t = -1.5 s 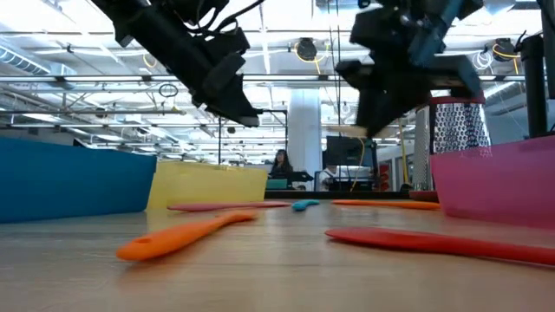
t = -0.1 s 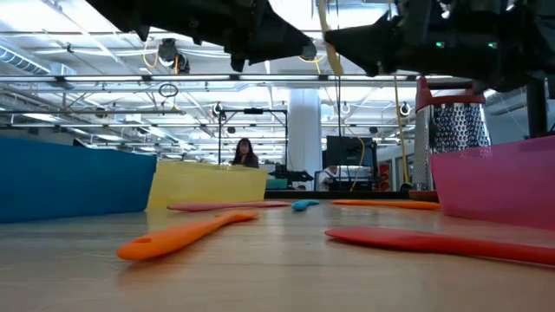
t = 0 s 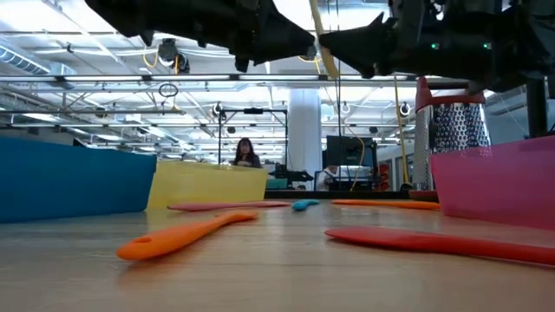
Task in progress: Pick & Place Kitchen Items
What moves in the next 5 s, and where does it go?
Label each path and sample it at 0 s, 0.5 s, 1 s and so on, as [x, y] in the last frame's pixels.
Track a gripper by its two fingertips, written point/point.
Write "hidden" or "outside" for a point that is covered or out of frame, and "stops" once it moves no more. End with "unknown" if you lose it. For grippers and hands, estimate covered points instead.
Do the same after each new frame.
wooden utensil: [322, 36] [318, 41] [314, 45] [302, 53] [282, 91] [254, 109] hidden hidden hidden hidden hidden
robot's left gripper: [308, 47]/[313, 38] [313, 39]/[319, 30] [314, 29]/[319, 19] [315, 32]/[317, 29] [297, 82]/[300, 81] [256, 111]/[259, 111] [215, 163]/[218, 163] [202, 194]/[207, 195] [206, 191]/[211, 192] [228, 117]/[233, 116] [245, 80]/[249, 77]
robot's right gripper: [318, 40]/[318, 43] [315, 46]/[315, 49] [314, 50]/[314, 53] [303, 51]/[303, 54] [308, 52]/[312, 53] [329, 57]/[330, 60] [331, 66]/[332, 69] [331, 69]/[332, 72] [332, 71]/[333, 74] [332, 77]/[333, 80] [336, 93]/[336, 96]

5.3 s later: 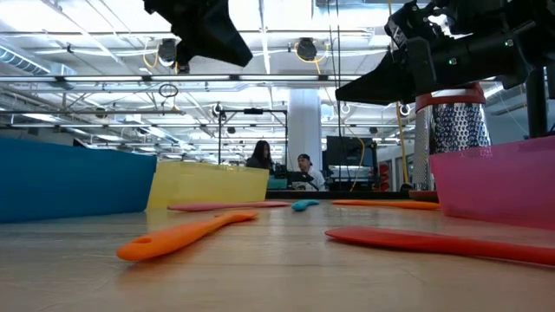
teal spatula: [305, 205] [305, 205] [305, 205] [305, 205] [309, 204] [313, 203] [317, 203] stops
robot's left gripper: [249, 62]/[253, 57] [267, 110]/[271, 105] [269, 145]/[274, 141] [293, 132]/[298, 128] [313, 177]/[325, 173] [292, 206]/[307, 207] [294, 209]/[294, 209] [295, 207]/[298, 208] [307, 203]/[311, 203] [312, 202]/[315, 202] [320, 208]/[322, 207]
robot's right gripper: [336, 93]/[336, 96] [336, 93]/[337, 98] [335, 89]/[336, 95] [334, 86]/[335, 91] [334, 84]/[335, 89] [335, 90]/[336, 95] [336, 95]/[337, 99] [347, 146]/[347, 143] [340, 177]/[339, 172] [344, 203]/[340, 193] [344, 206]/[342, 198]

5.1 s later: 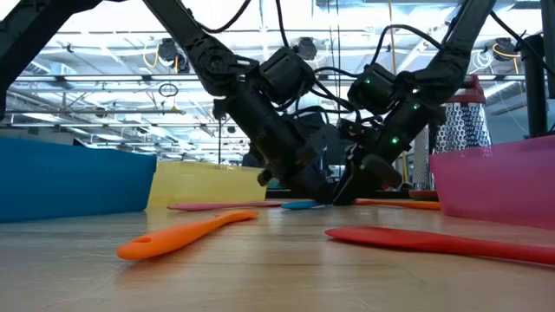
teal spatula: [318, 203] [312, 203] [312, 203] [312, 203] [312, 203] [316, 203] [318, 203] [331, 196] [331, 195] [327, 194] [323, 194]
robot's left gripper: [323, 208]/[326, 207] [331, 202]/[333, 201] [322, 193]/[324, 193] [314, 209]/[325, 211] [311, 226]/[313, 226] [327, 217]/[329, 217] [338, 200]/[340, 199] [351, 189]/[354, 187] [350, 189]/[353, 187] [345, 191]/[348, 190] [345, 191]/[348, 191]
robot's right gripper: [344, 205]/[342, 200] [346, 204]/[346, 204] [346, 204]/[346, 204] [347, 204]/[347, 204] [340, 184]/[340, 182] [370, 202]/[363, 192] [371, 203]/[362, 189] [364, 196]/[359, 188] [365, 193]/[363, 190] stops

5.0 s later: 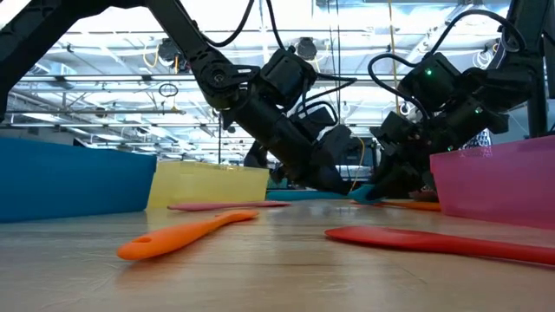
teal spatula: [323, 194] [324, 192] [324, 191] [302, 160] [219, 84] [112, 53] hidden hidden hidden hidden hidden
robot's left gripper: [345, 191]/[348, 191] [336, 197]/[345, 197] [339, 196]/[341, 196] [323, 183]/[324, 183] [248, 79]/[249, 79] [119, 76]/[121, 75] [19, 122]/[20, 123] [13, 179]/[15, 180] [17, 175]/[27, 179] [60, 104]/[71, 101] [195, 70]/[204, 63]
robot's right gripper: [365, 193]/[364, 192] [363, 192]/[362, 191] [364, 193]/[362, 190] [352, 157]/[350, 152] [352, 103]/[350, 102] [353, 109]/[351, 108] [353, 109]/[351, 108] [352, 106]/[350, 105] [352, 93]/[347, 90] [342, 73]/[335, 74] [291, 132]/[289, 130]

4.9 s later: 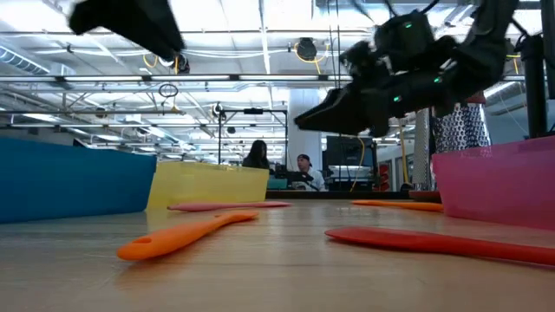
pink spatula: [228, 205] [229, 205] [231, 204] [230, 205] [229, 205] [232, 205] [231, 205] [231, 204] [231, 205] [234, 205] [267, 195]
blue plastic bin: [71, 180] [71, 180] [71, 180] [69, 180] [69, 180] [69, 180] [69, 180] [66, 180] [58, 180] stops
robot's left gripper: [178, 60]/[187, 52] [195, 165]/[205, 165] [190, 204]/[200, 207] [193, 209]/[200, 211] [201, 214]/[202, 215] [218, 216]/[218, 216] [205, 183]/[214, 184] [183, 208]/[192, 209] [191, 212]/[200, 213] [200, 211]/[203, 212] [237, 202]/[244, 200]
robot's right gripper: [299, 123]/[296, 120] [289, 152]/[291, 150] [291, 152]/[293, 151] [292, 155]/[294, 154] [305, 186]/[299, 180] [307, 190]/[299, 181] [307, 190]/[299, 181] [304, 187]/[298, 179] [301, 183]/[296, 175] [305, 184]/[297, 177] [311, 214]/[302, 202]

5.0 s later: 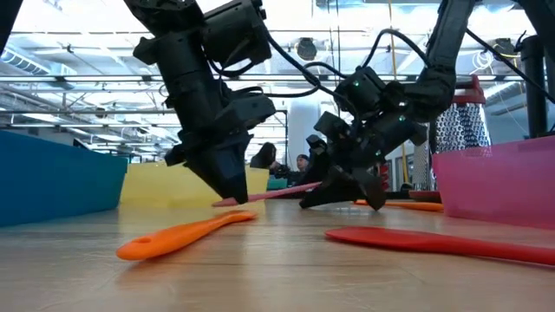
pink spatula: [267, 195] [263, 192] [261, 188] [260, 186] [260, 186] [255, 178] [249, 169] [244, 160] [239, 157] [212, 99] [113, 49]
robot's left gripper: [237, 202]/[244, 200] [234, 203]/[241, 201] [231, 205]/[239, 201] [231, 205]/[240, 201] [234, 203]/[241, 200] [235, 202]/[243, 200] [240, 195]/[255, 193] [248, 194]/[250, 194] [246, 191]/[246, 191] [226, 137]/[226, 137] [108, 84]/[108, 83]
robot's right gripper: [311, 214]/[302, 202] [299, 201]/[296, 194] [290, 189]/[287, 184] [286, 184]/[286, 183] [288, 187]/[288, 187] [286, 185]/[286, 185] [285, 184]/[285, 184] [285, 185]/[285, 184] [285, 186]/[283, 182] [291, 186]/[289, 177] [292, 187]/[290, 178]

